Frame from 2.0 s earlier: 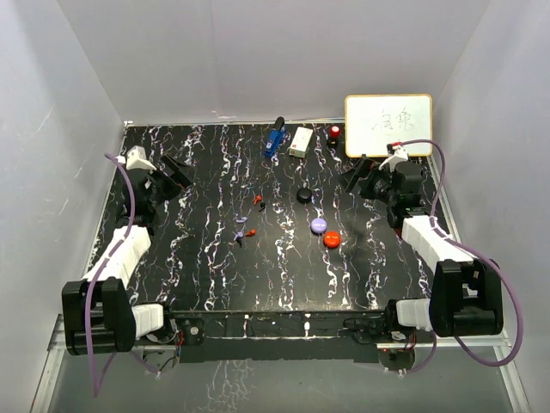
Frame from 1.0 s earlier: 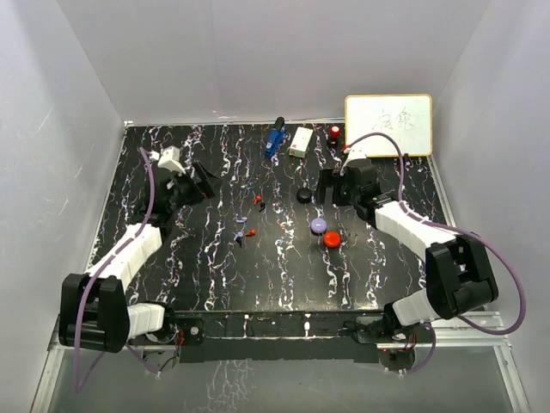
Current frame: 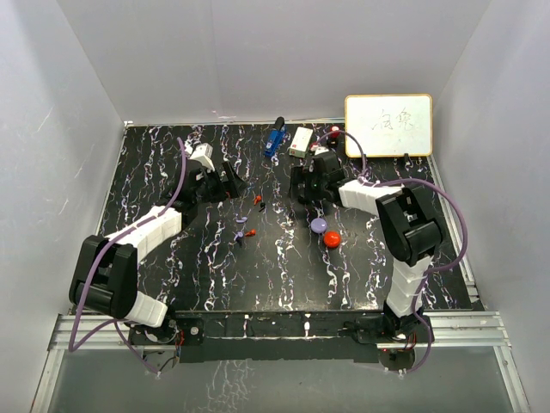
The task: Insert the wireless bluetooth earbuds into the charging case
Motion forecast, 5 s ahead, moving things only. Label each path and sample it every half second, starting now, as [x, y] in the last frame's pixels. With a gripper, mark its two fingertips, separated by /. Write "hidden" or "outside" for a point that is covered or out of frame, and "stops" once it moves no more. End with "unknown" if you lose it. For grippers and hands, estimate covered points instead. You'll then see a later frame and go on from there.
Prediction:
black round charging case: [303, 197] [293, 199] [291, 199] [291, 199] hidden hidden [294, 203] [299, 202] stops
robot's left gripper: [225, 190]/[247, 185] [228, 190]/[250, 185] [247, 187]/[269, 186] [274, 196]/[297, 203] [278, 194]/[299, 204] [283, 195]/[294, 200] [284, 202]/[294, 208] [296, 198]/[304, 208] stops
robot's right gripper: [288, 195]/[313, 195] [277, 200]/[303, 198] [295, 182]/[322, 183] [331, 169]/[359, 176] [331, 173]/[359, 180] [329, 174]/[356, 180] [315, 185]/[336, 190] [306, 190]/[321, 194] [301, 196]/[309, 198] stops

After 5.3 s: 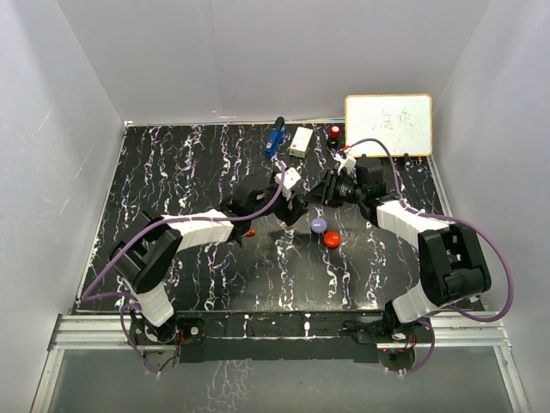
robot's left gripper: [294, 192]/[307, 209] [268, 179]/[292, 196] [271, 181]/[295, 196] [271, 183]/[295, 196] [259, 180]/[285, 191] [269, 185]/[293, 198] [274, 192]/[296, 207] [273, 191]/[297, 209] [245, 189]/[274, 198] [229, 193]/[259, 197] [225, 193]/[255, 195]
robot's right gripper: [302, 198]/[305, 199] [303, 197]/[306, 198] [303, 196]/[306, 197] [302, 194]/[305, 195] [302, 194]/[305, 195] [302, 194]/[305, 195] [302, 193]/[305, 194] [303, 186]/[306, 187] [312, 191]/[317, 191] [308, 193]/[313, 192] [290, 197]/[300, 194]

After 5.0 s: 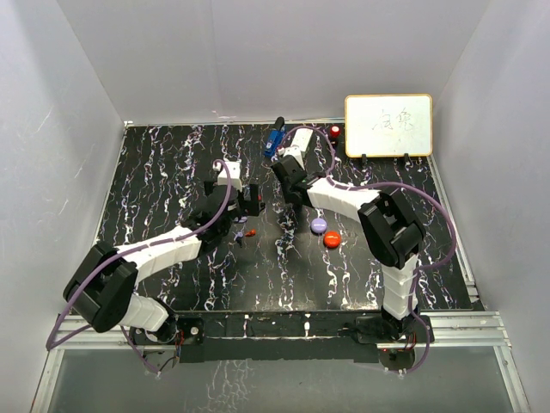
robot's left gripper: [225, 193]/[255, 195] [225, 194]/[254, 195] [241, 198]/[266, 199] [243, 191]/[264, 187] [243, 191]/[262, 186] [244, 192]/[262, 186] [247, 189]/[263, 184] [259, 200]/[269, 194] [268, 199]/[275, 195] [272, 202]/[276, 199] [276, 200]/[277, 199]
robot's right gripper: [293, 196]/[301, 194] [276, 200]/[294, 197] [285, 200]/[304, 197] [281, 203]/[300, 198] [281, 206]/[293, 202] [281, 204]/[294, 200] [285, 210]/[296, 205] [280, 205]/[290, 199] [274, 205]/[284, 200] stops

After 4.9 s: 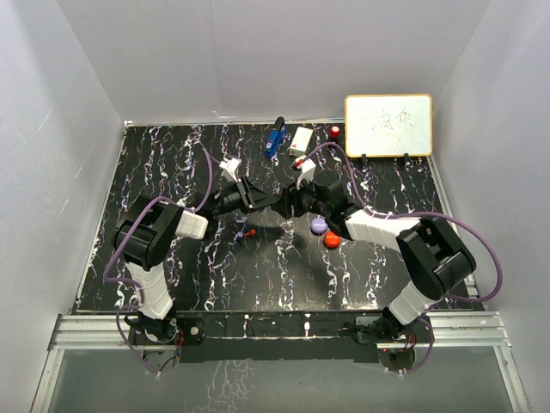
black round charging case: [278, 204] [278, 203] [272, 198] [272, 197] [271, 196] [273, 196] [273, 196] [269, 192] [267, 188] stops
robot's left gripper: [275, 201]/[277, 199] [275, 198]/[277, 197] [269, 196]/[271, 195] [270, 195]/[271, 194] [270, 194]/[271, 193] [273, 193]/[274, 192] [273, 193]/[273, 192] [266, 187]/[268, 186] [266, 185]/[268, 183] stops
robot's right gripper: [273, 205]/[283, 200] [271, 204]/[287, 195] [287, 189]/[304, 185] [280, 195]/[296, 192] [276, 197]/[292, 195] [276, 199]/[293, 197] [277, 193]/[295, 192] [277, 194]/[298, 194] [269, 198]/[290, 198] stops

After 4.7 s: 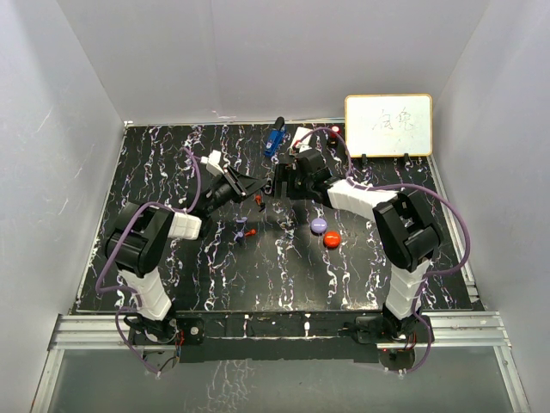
black round charging case: [268, 187] [269, 186] [266, 188] [250, 186] [236, 191] [231, 194] [230, 194] [228, 194] [227, 195] [229, 193] [240, 188]
robot's left gripper: [266, 184]/[267, 182] [266, 182]/[267, 180] [267, 183]/[268, 181] [248, 183]/[249, 181] [233, 189]/[233, 186] [228, 191]/[229, 188] [226, 190]/[227, 187] [225, 191]/[225, 188] [224, 192]/[225, 189] [226, 193]/[226, 190] [237, 183]/[237, 180]
robot's right gripper: [269, 194]/[289, 195] [269, 192]/[289, 194] [269, 193]/[289, 194] [276, 188]/[296, 189] [264, 209]/[279, 206] [262, 206]/[274, 203] [259, 205]/[269, 202] [260, 205]/[268, 203] [261, 205]/[265, 203] [266, 207]/[269, 205] [270, 187]/[273, 185]

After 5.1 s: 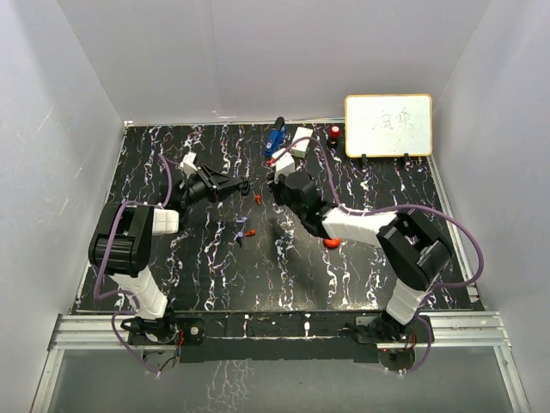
black round charging case: [244, 186] [254, 188] [257, 189] stops
robot's left gripper: [241, 184]/[242, 180] [253, 186]/[253, 183] [255, 189]/[256, 185] [256, 189]/[256, 185] [256, 189]/[257, 185] [256, 189]/[257, 185] [257, 189]/[257, 185] [257, 189]/[257, 185] stops
robot's right gripper: [271, 184]/[274, 182] [267, 177]/[270, 174] [260, 174]/[262, 171] [259, 180]/[261, 177] [257, 183]/[259, 180] [257, 186]/[259, 183] [257, 186]/[259, 182] [258, 187]/[259, 183] [258, 187]/[259, 184] [259, 187]/[260, 183] [258, 188]/[262, 180]

